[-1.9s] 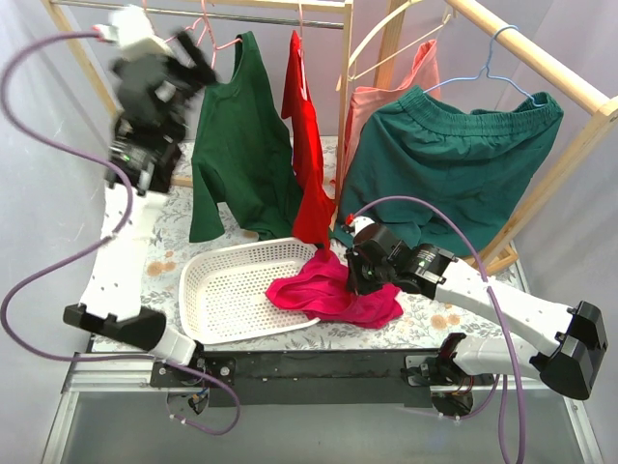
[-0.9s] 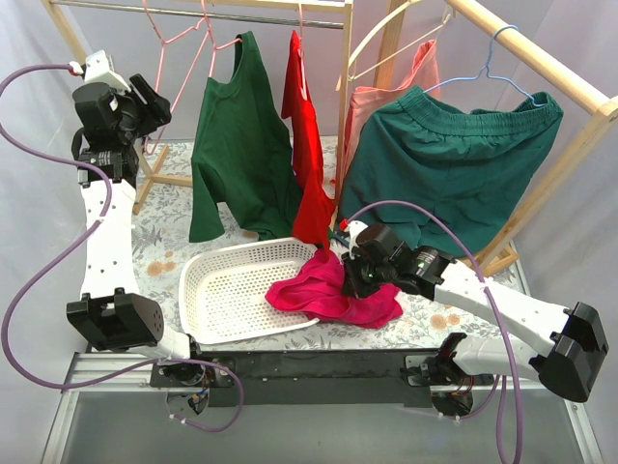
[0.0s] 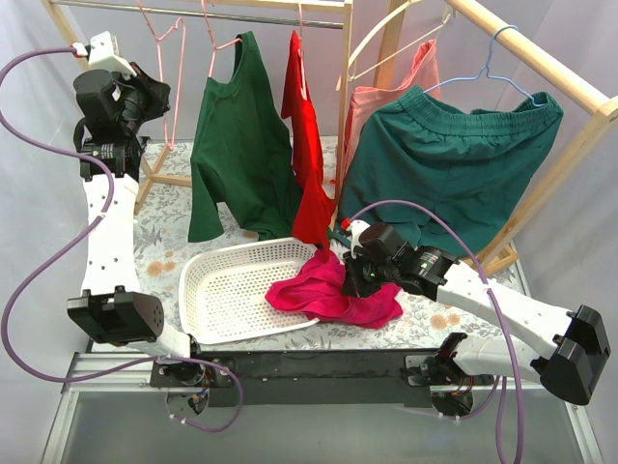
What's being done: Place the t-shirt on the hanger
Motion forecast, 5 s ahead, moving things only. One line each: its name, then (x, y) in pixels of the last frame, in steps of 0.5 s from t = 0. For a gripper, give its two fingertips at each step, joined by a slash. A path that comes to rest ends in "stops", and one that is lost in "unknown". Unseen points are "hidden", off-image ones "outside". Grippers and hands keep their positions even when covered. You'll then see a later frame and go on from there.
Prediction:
pink wire hanger: (169, 65) (166, 62) (166, 79) (167, 76) (167, 74) (158, 80) (148, 87) (201, 84) (184, 89) (200, 134) (303, 217)
green t-shirt on hanger: (243, 147) (243, 148) (243, 150) (241, 150) (240, 151) (239, 151) (239, 151) (253, 152) (279, 154) stops
robot's left gripper: (164, 87)/(167, 86) (161, 78)/(163, 77) (155, 99)/(158, 98) (153, 103)/(156, 102) (154, 84)/(157, 83) (146, 84)/(149, 83) (137, 112)/(140, 111) (193, 117)/(196, 118) (170, 126)/(173, 127) (196, 142)/(199, 145) (269, 239)/(269, 241)
robot's right gripper: (343, 290)/(343, 290) (343, 290)/(343, 290) (343, 291)/(343, 291) (345, 292)/(345, 292) (347, 293)/(347, 293) (348, 293)/(348, 293) (348, 293)/(348, 293) (358, 288)/(358, 288) (367, 287)/(367, 287) (374, 277)/(374, 277) (390, 278)/(390, 278)

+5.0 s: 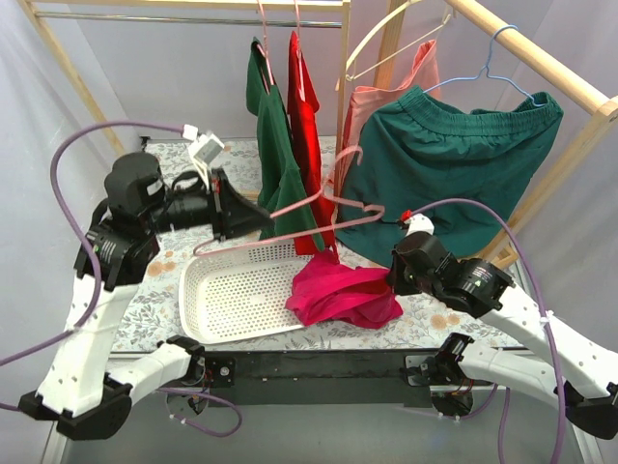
pink wire hanger: (303, 215) (295, 263) (302, 262) (315, 262) (330, 273) (339, 278) (344, 279) (353, 285) (361, 290) (365, 294) (367, 297)
robot's left gripper: (274, 219)/(275, 220) (263, 267)/(264, 269) (280, 258)/(281, 259) (292, 260)/(293, 261) (315, 276)/(317, 277) (327, 278)/(328, 278) (330, 278)/(331, 278) (345, 284)/(347, 284) (345, 272)/(358, 277) (325, 295)/(339, 299) (318, 302)/(334, 307)
robot's right gripper: (389, 279)/(389, 279) (388, 273)/(388, 273) (380, 254)/(380, 254) (361, 238)/(361, 238) (369, 266)/(369, 266) (368, 271)/(381, 269) (366, 267)/(386, 263) (366, 257)/(383, 255) (379, 258)/(379, 258) (379, 262)/(379, 262) (379, 264)/(379, 264)

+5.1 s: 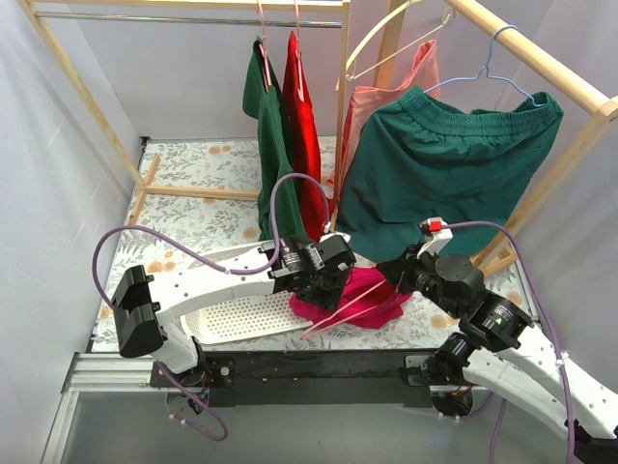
magenta t-shirt: (350, 296) (350, 295) (352, 292) (353, 288) (355, 291) (354, 289) (354, 283) (348, 272) (343, 267) stops
pink wire hanger: (367, 298) (366, 294) (366, 282) (365, 262) (372, 269) (372, 267) (372, 254) (356, 228) (351, 216) (352, 220) (354, 224)
robot's left gripper: (318, 302)/(334, 307) (324, 302)/(326, 303) (311, 287)/(314, 288) (298, 295)/(301, 296) (298, 306)/(300, 306) (293, 295)/(295, 294) (309, 274)/(317, 274) (306, 221)/(331, 223) (281, 208)/(293, 212) (284, 249)/(298, 259) (287, 259)/(300, 272)
robot's right gripper: (379, 264)/(379, 264) (379, 262)/(379, 262) (386, 248)/(386, 248) (391, 225)/(391, 225) (400, 237)/(400, 237) (401, 237)/(401, 237) (392, 217)/(392, 217) (373, 182)/(373, 182) (360, 176)/(360, 176) (367, 180)/(367, 180) (371, 185)/(371, 185)

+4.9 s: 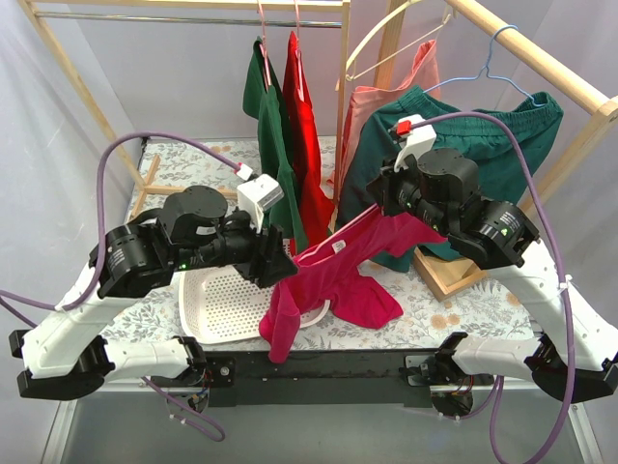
magenta t-shirt: (342, 272) (342, 272) (344, 270) (344, 269) (338, 264) (337, 266) (342, 271) (341, 272) (339, 268) (331, 261) (319, 249)
pink wire hanger: (354, 224) (354, 224) (353, 223) (353, 223) (350, 212) (349, 214) (351, 222) (349, 223) (348, 218) (340, 207) (321, 190)
robot's left gripper: (283, 254)/(298, 269) (300, 260)/(305, 265) (323, 248)/(326, 252) (338, 230)/(342, 234) (325, 179)/(346, 197) (292, 242)/(307, 257) (304, 257)/(316, 267) (307, 262)/(309, 263) (299, 257)/(301, 259) (286, 242)/(288, 244) (263, 239)/(265, 242)
robot's right gripper: (371, 184)/(371, 184) (372, 185)/(372, 185) (369, 183)/(369, 183) (366, 185)/(366, 185) (360, 161)/(360, 161) (352, 183)/(352, 183) (354, 189)/(354, 189) (350, 187)/(350, 187) (341, 187)/(367, 172) (361, 189)/(393, 165) (368, 176)/(401, 153)

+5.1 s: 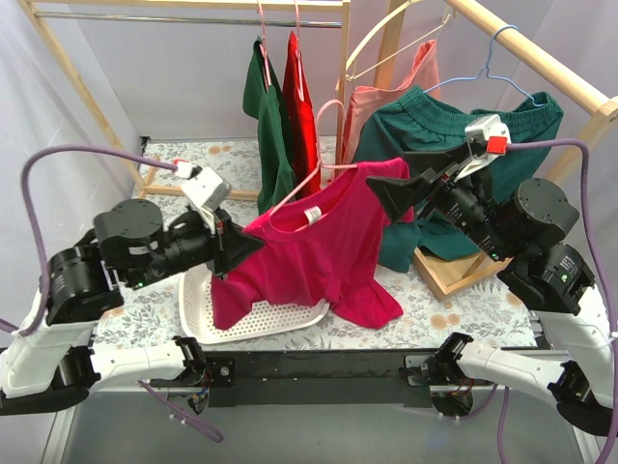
magenta t-shirt: (317, 246) (273, 178) (247, 183) (215, 173) (177, 160) (161, 162) (108, 160) (133, 160) (148, 155) (157, 186) (206, 199)
pink wire hanger: (317, 186) (210, 99) (194, 100) (153, 92) (104, 85) (79, 83) (18, 77) (77, 73) (82, 64) (101, 103) (190, 130)
robot's left gripper: (261, 237)/(263, 240) (165, 201)/(167, 204) (155, 207)/(156, 211) (125, 204)/(127, 208) (88, 206)/(90, 209) (70, 205)/(72, 207) (10, 224)/(12, 227) (90, 170)/(95, 170) (89, 159)/(94, 160) (114, 199)/(118, 199) (195, 200)/(199, 200)
robot's right gripper: (369, 175)/(403, 153) (348, 223)/(379, 207) (313, 245)/(330, 226) (268, 292)/(280, 273) (239, 278)/(239, 278) (219, 288)/(219, 288) (263, 266)/(264, 263) (282, 254)/(284, 252) (286, 257)/(288, 255) (284, 262)/(286, 260) (285, 266)/(287, 264)

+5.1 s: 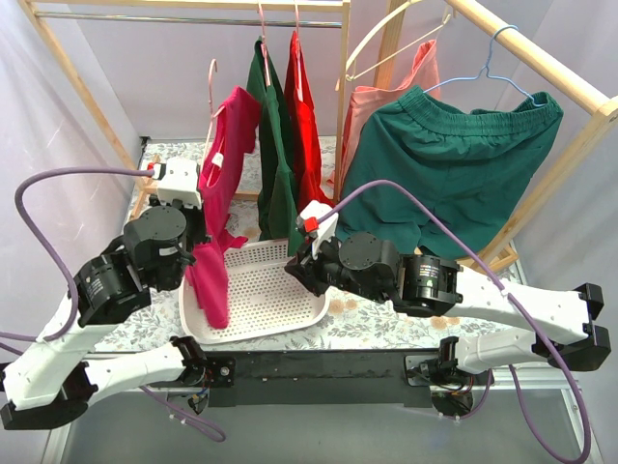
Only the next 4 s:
magenta t-shirt: (220, 201) (226, 168) (221, 149) (217, 142) (218, 151) (215, 154) (212, 150) stops
pink wire hanger: (214, 135) (216, 98) (201, 72) (186, 61) (190, 73) (183, 75) stops
robot's left gripper: (196, 199)/(200, 199) (207, 161)/(211, 162) (196, 133)/(200, 133) (177, 122)/(181, 122) (191, 134)/(194, 134) (175, 129)/(200, 123) (165, 100)/(207, 93) (293, 149)/(336, 159) (307, 249)/(346, 262)
robot's right gripper: (285, 266)/(287, 264) (291, 268)/(293, 266) (296, 269)/(297, 267) (296, 270)/(297, 268) (296, 270)/(297, 268) (296, 271)/(298, 269) (292, 279)/(313, 254) (327, 273)/(356, 254) (355, 286)/(386, 278)

